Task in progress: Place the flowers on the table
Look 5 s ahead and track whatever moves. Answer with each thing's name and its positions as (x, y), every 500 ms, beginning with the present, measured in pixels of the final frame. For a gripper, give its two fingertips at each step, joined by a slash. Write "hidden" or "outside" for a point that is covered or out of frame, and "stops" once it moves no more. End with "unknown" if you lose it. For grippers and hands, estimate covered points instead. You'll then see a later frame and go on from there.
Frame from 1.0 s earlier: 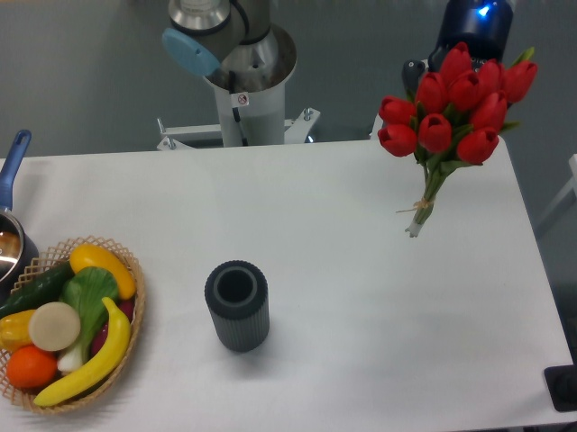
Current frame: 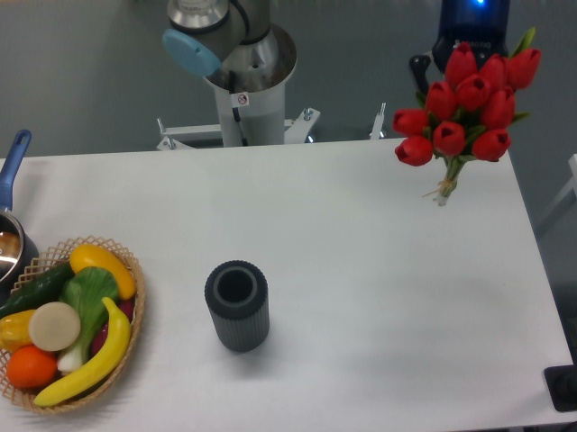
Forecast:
bouquet of red tulips: (463, 114) (436, 154) (406, 197) (395, 224) (383, 239) (375, 250) (374, 257) (377, 268) stops
gripper: (475, 143)/(446, 141) (453, 162)/(427, 161) (429, 193)/(406, 192) (422, 207)/(401, 205) (406, 228)/(387, 224) (398, 239)/(381, 233) (397, 245)/(379, 238) (394, 251)/(374, 243) (426, 244)/(377, 230) (466, 194)/(408, 186) (482, 118)/(431, 100)

